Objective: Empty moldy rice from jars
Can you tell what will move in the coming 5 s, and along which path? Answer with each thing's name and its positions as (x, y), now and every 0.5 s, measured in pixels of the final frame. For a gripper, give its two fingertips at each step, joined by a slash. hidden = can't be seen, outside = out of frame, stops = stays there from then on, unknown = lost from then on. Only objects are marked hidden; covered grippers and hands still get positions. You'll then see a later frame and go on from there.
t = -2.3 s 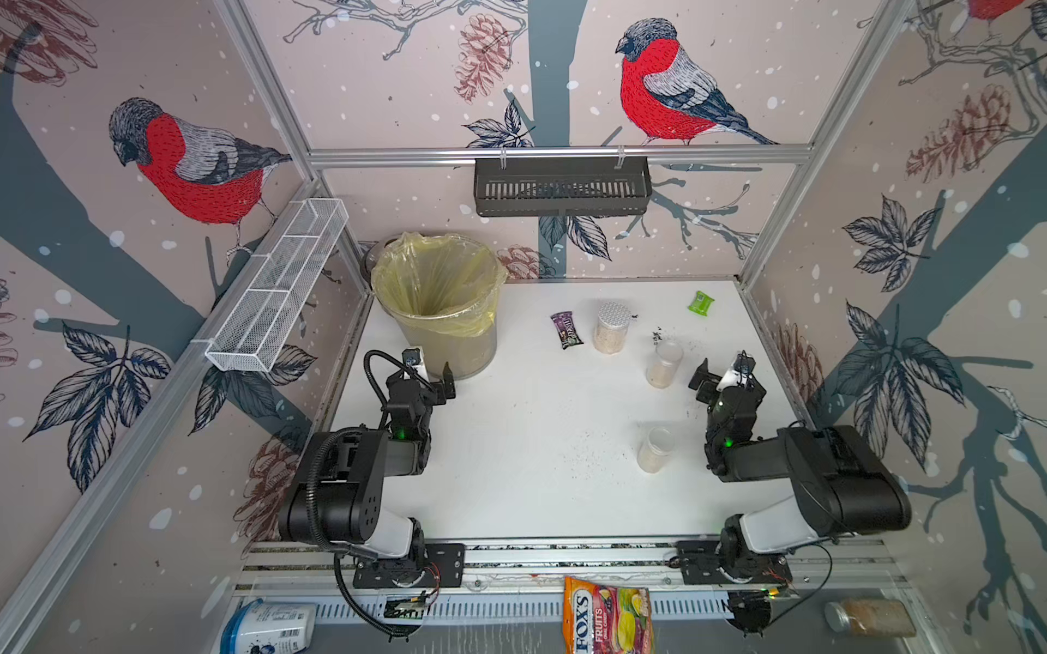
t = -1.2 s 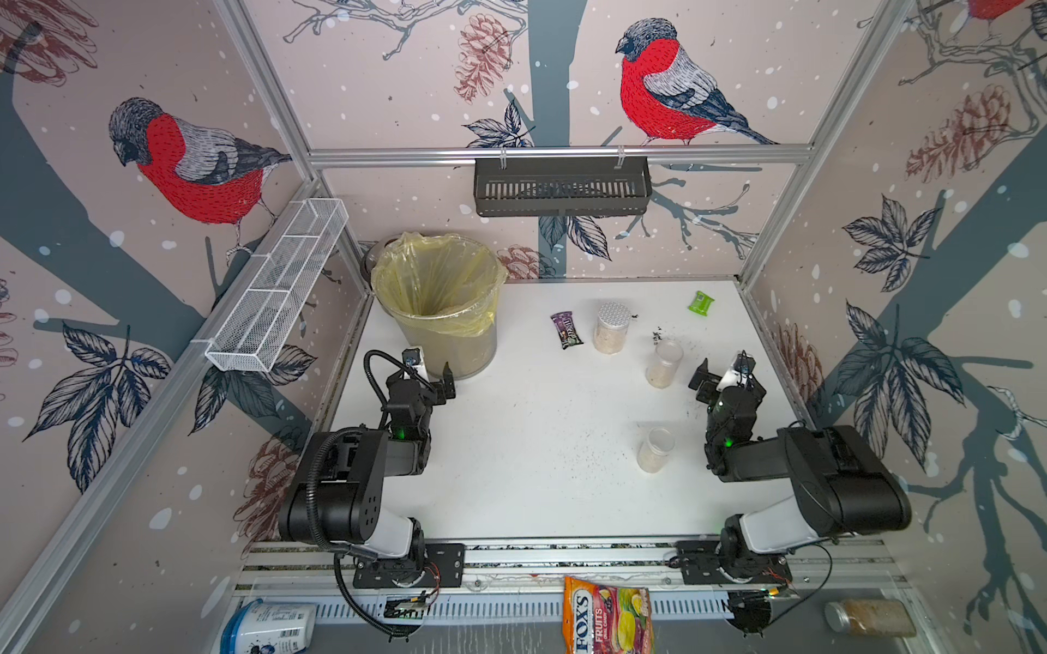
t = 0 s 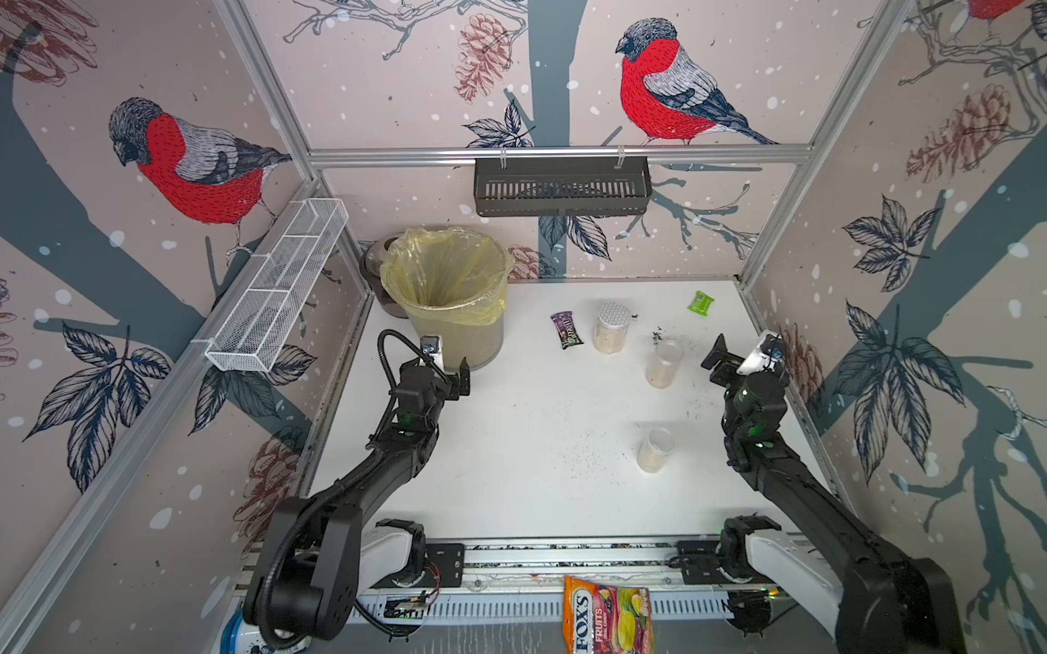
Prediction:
small clear jar of rice: (654, 450) (654, 450) (654, 450) (654, 450) (654, 450) (654, 450) (654, 450) (654, 450) (651, 441) (627, 401) (592, 389)
robot's left gripper: (423, 358)/(465, 360) (445, 368)/(485, 371) (510, 406)/(546, 427) (525, 410)/(559, 435) (521, 406)/(555, 433) (518, 408)/(553, 434) (518, 407)/(553, 432) (518, 408)/(553, 432) (517, 409)/(553, 433) (541, 392)/(573, 424) (559, 382)/(588, 416)
robot's right gripper: (721, 337)/(767, 354) (675, 336)/(719, 345) (659, 361)/(703, 374) (637, 408)/(681, 421) (637, 428)/(683, 442) (639, 436)/(678, 446) (641, 440)/(675, 448) (645, 441)/(675, 448) (646, 439)/(672, 445) (618, 391)/(642, 394) (588, 376)/(610, 377)

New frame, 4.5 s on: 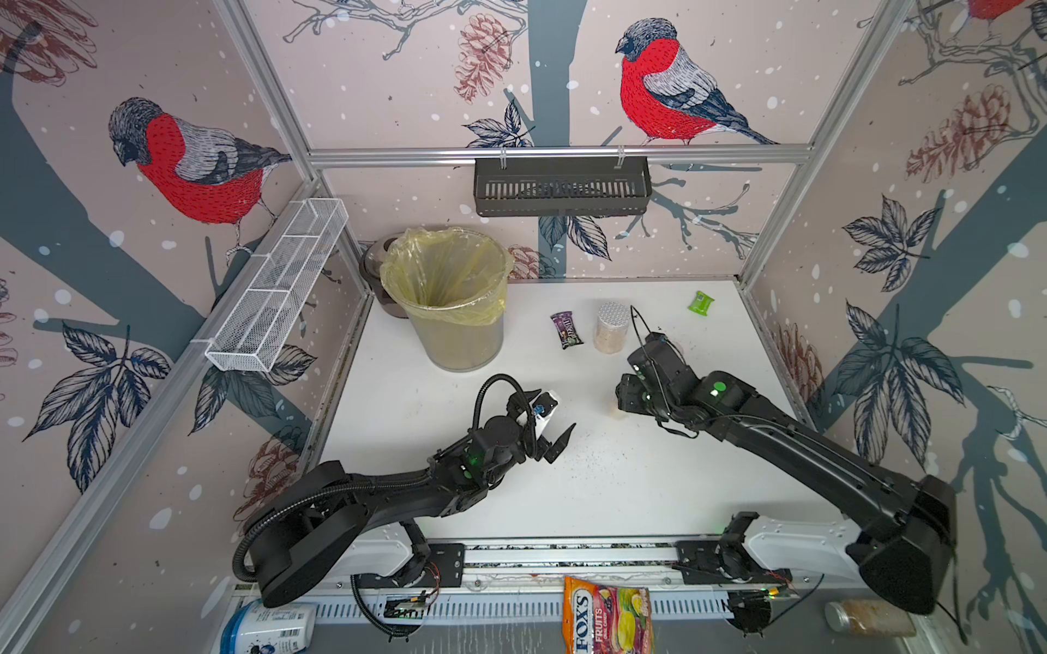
small clear jar of rice: (627, 401) (592, 389) (584, 388) (581, 387) (581, 388) (581, 389) (581, 388) (579, 386) (577, 383) (579, 376) (584, 378)
robot's left gripper: (541, 392)/(573, 424) (559, 382)/(588, 416) (566, 378)/(592, 412) (567, 379)/(592, 412) (571, 379)/(593, 408) (577, 381)/(591, 400) (577, 380)/(592, 400) (575, 380)/(589, 399) (565, 380)/(580, 399) (560, 374)/(575, 392) (558, 373)/(573, 391)
robot's right gripper: (618, 391)/(642, 394) (588, 376)/(610, 377) (577, 375)/(597, 376) (577, 372)/(597, 373) (577, 374)/(596, 376) (578, 375)/(598, 376) (578, 372)/(601, 374) (579, 363)/(613, 369) (600, 351)/(631, 364) (613, 350)/(634, 368) (589, 361)/(614, 375)

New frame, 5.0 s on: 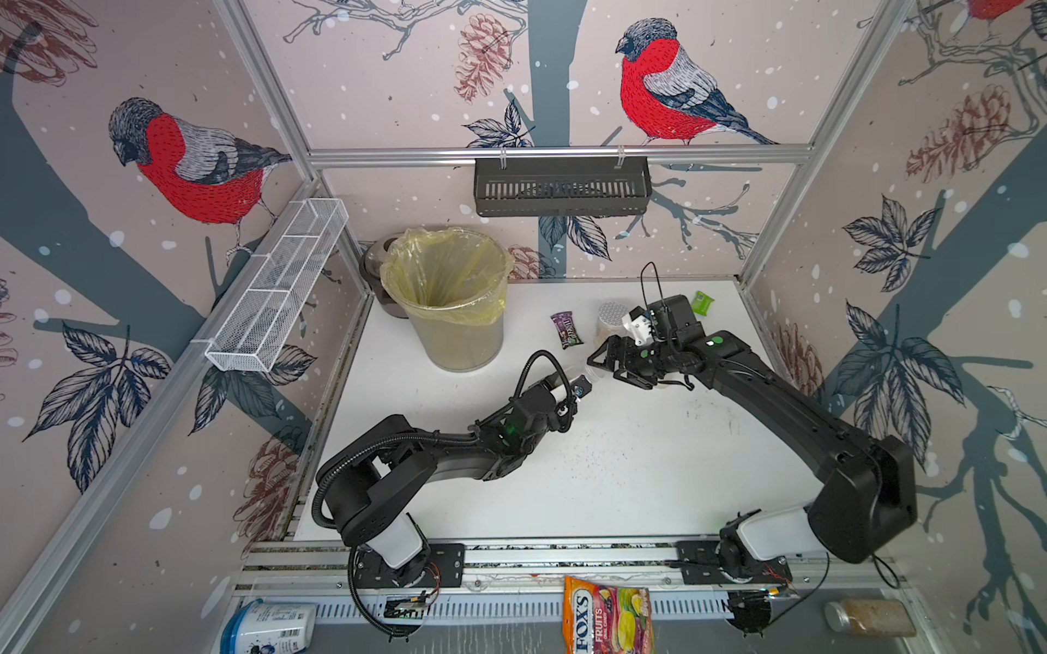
robot's right gripper: (589, 361)/(614, 375) (583, 363)/(605, 373) (580, 365)/(597, 371) (574, 372)/(591, 373) (577, 383)/(589, 371) (576, 388)/(586, 374) (574, 386)/(591, 364) (596, 356)/(619, 347) (588, 365)/(614, 379) (579, 365)/(604, 378) (576, 369)/(597, 379)

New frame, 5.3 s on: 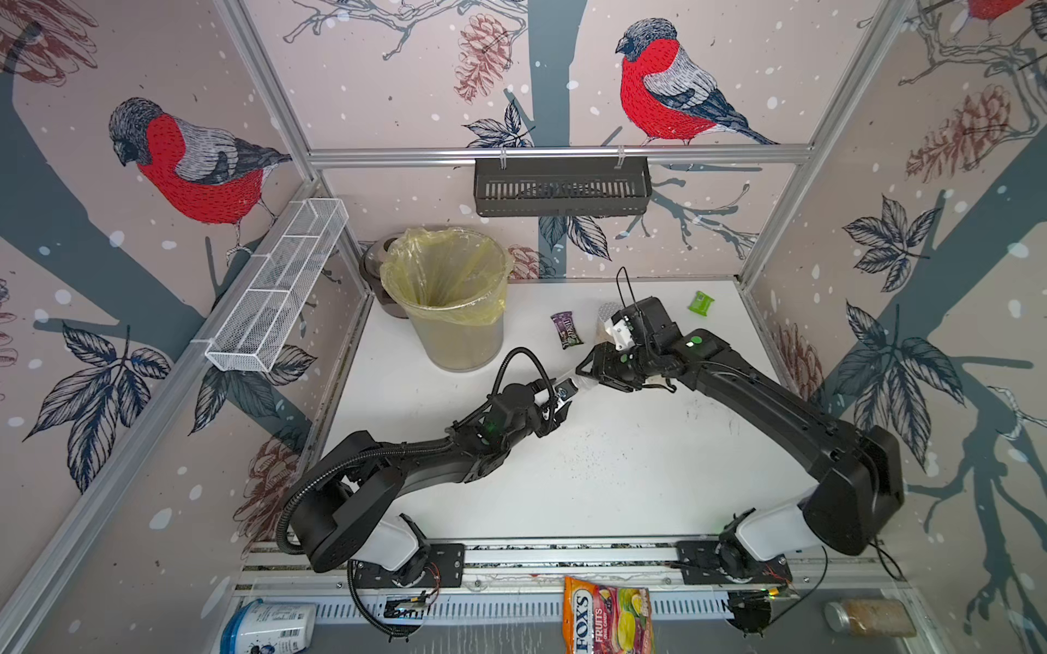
robot's right gripper: (577, 372)/(595, 379) (567, 376)/(585, 373) (574, 382)/(587, 370) (574, 380)/(587, 364) (577, 374)/(593, 354) (600, 334)/(627, 332) (577, 352)/(608, 361) (569, 361)/(599, 368) (570, 366)/(594, 370) (571, 369)/(591, 371) (571, 383)/(586, 371)

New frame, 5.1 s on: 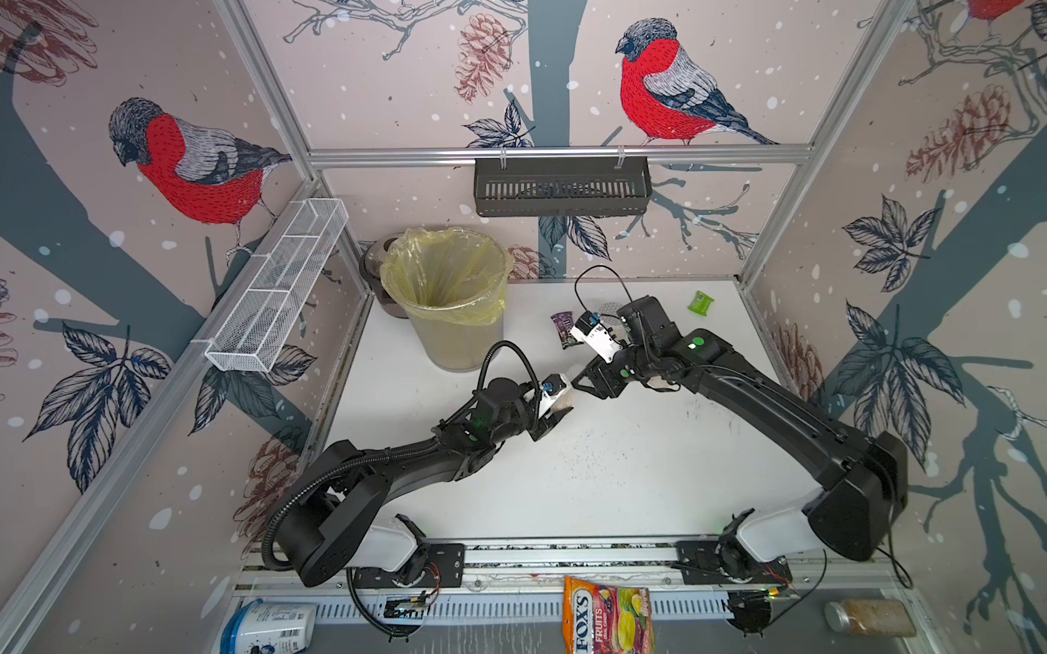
robot's right gripper: (574, 385)/(587, 371) (578, 385)/(585, 365) (577, 385)/(581, 362) (577, 388)/(581, 361) (595, 376)/(605, 346) (581, 350)/(609, 350) (569, 367)/(599, 371) (562, 371)/(590, 374) (563, 376)/(589, 378) (566, 377)/(587, 376) (571, 378)/(588, 371)

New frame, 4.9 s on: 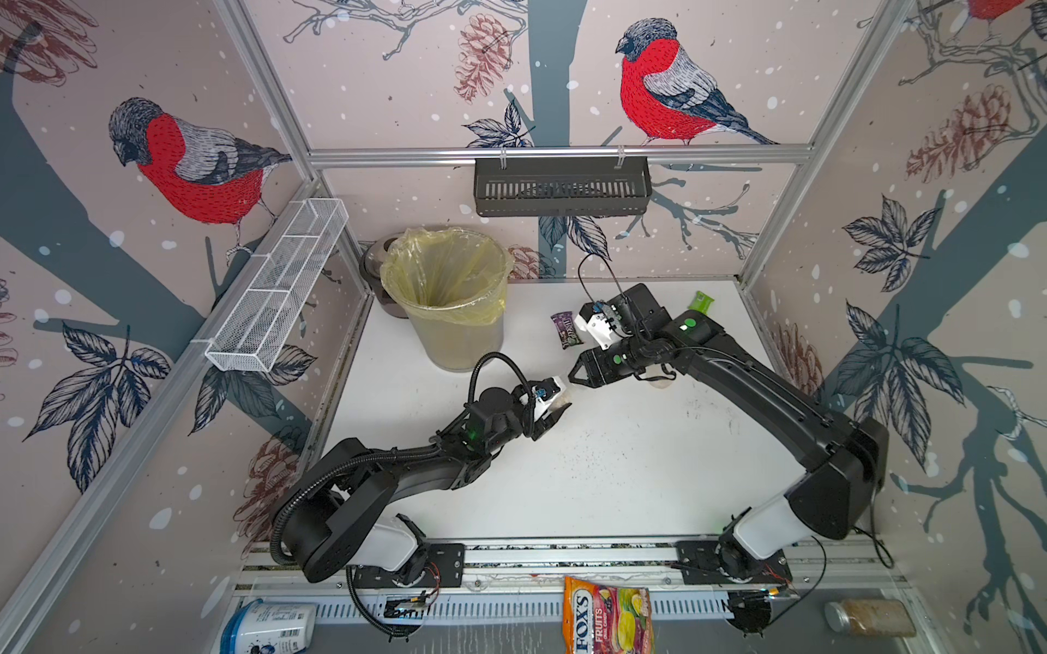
robot's right gripper: (571, 378)/(589, 372) (572, 379)/(586, 367) (578, 383)/(588, 368) (575, 389)/(584, 371) (569, 390)/(580, 368) (575, 378)/(592, 349) (579, 344)/(608, 342) (571, 366)/(602, 371) (565, 374)/(596, 377) stops

